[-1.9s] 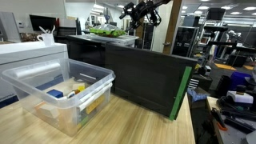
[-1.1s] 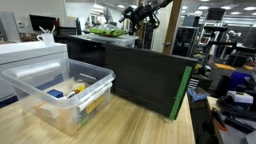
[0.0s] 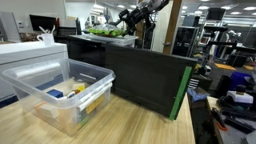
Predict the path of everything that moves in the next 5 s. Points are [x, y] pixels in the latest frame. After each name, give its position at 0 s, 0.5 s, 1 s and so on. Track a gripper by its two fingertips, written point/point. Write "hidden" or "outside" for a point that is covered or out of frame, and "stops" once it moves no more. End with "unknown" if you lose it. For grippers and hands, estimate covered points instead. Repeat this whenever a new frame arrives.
green and silver snack bag: [106, 31] [106, 31] [104, 31] [103, 31] [107, 29] [112, 27] [116, 26] [118, 24] [121, 20] [125, 23] [132, 22]
robot gripper: [112, 24]/[122, 36] [112, 25]/[121, 36] [115, 27]/[120, 34] [117, 30]/[119, 31] [120, 25]/[121, 26] [123, 19]/[124, 21] [126, 16]/[127, 17] [129, 12]/[129, 14] [131, 8]/[132, 9] [135, 10]/[136, 12] [142, 10]/[143, 11]

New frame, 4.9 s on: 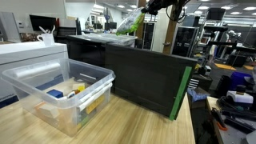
green and silver snack bag: [131, 22] [136, 21] [134, 30] [138, 28] [142, 27] [144, 26] [146, 26] [147, 29] [150, 28] [157, 23] [158, 29]
robot gripper: [141, 10]/[142, 12] [147, 9]/[148, 10] [146, 21]/[147, 23] [150, 18]/[150, 20] [153, 16]/[154, 17] [156, 14]/[156, 16] [158, 15]/[159, 17] [159, 20]/[160, 21] [163, 18]/[164, 19] [169, 11]/[170, 12] [169, 17]/[169, 19]

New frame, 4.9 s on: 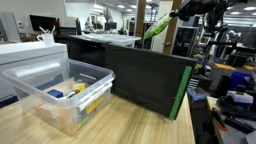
green and silver snack bag: [158, 26] [156, 38] [150, 43] [147, 45] [144, 46] [141, 47] [138, 47] [136, 48] [133, 49] [129, 48] hidden
robot gripper: [170, 14]/[170, 16] [165, 26]/[166, 28] [158, 32]/[159, 34] [153, 34]/[154, 36] [150, 36]/[151, 37] [147, 37]/[148, 38] [144, 38]/[145, 39] [141, 39]/[142, 41] [138, 40]/[139, 41] [134, 38]/[135, 39] [132, 34]/[133, 39]

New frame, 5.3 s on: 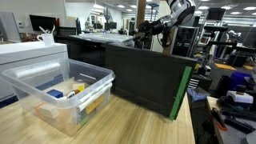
robot gripper: [132, 32]/[132, 40] [135, 35]/[135, 43] [138, 40]/[140, 48] [140, 45]/[142, 53] [144, 49]/[146, 57] [147, 51]/[148, 59] [147, 54]/[148, 62] [146, 55]/[147, 63] [141, 55]/[142, 62] [138, 57]/[139, 64] [138, 61]/[139, 67]

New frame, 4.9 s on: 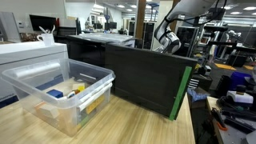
robot gripper: [138, 61]/[139, 68] [141, 61]/[142, 68] [142, 62]/[142, 69] [141, 64]/[142, 71] [142, 67]/[143, 74] [140, 67]/[141, 73] [136, 66]/[137, 71] [132, 65]/[133, 68] [130, 63]/[131, 65] [134, 63]/[134, 65] [140, 65]/[141, 67]

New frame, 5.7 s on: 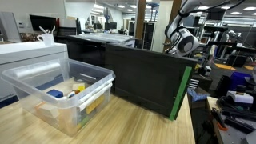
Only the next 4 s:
robot gripper: [148, 68]/[149, 69] [150, 69]/[151, 71] [152, 71]/[153, 72] [155, 68]/[156, 70] [159, 63]/[160, 64] [163, 61]/[164, 63] [165, 64]/[166, 66] [166, 67]/[169, 70] [170, 70]/[173, 75]

